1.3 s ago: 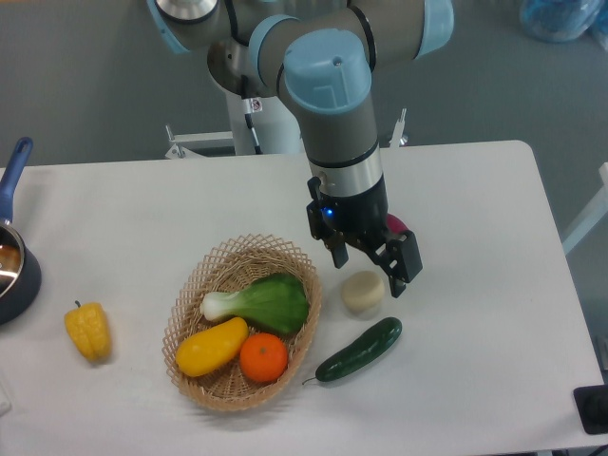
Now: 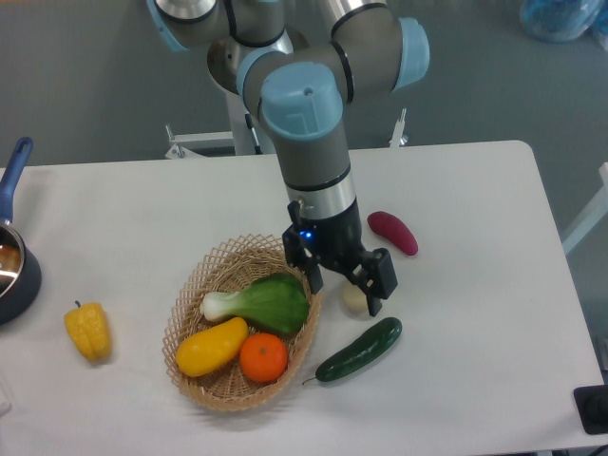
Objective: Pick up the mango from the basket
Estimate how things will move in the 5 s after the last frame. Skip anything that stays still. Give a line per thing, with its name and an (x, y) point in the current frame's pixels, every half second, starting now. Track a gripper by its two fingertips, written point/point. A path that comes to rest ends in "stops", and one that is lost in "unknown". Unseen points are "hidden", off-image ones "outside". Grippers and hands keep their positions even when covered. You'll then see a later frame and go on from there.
yellow mango: (212, 347) (212, 347) (212, 347) (212, 347) (212, 347) (212, 347) (212, 347) (212, 347) (212, 349) (212, 345) (236, 345)
gripper: (373, 311)/(319, 291) (340, 329)/(290, 307) (275, 341)/(241, 304) (240, 344)/(211, 303) (230, 357)/(198, 318) (229, 362)/(198, 323) (229, 366)/(198, 327) (227, 368)/(197, 329) (226, 369)/(204, 341) (221, 365)/(204, 344) (241, 352)/(218, 331)

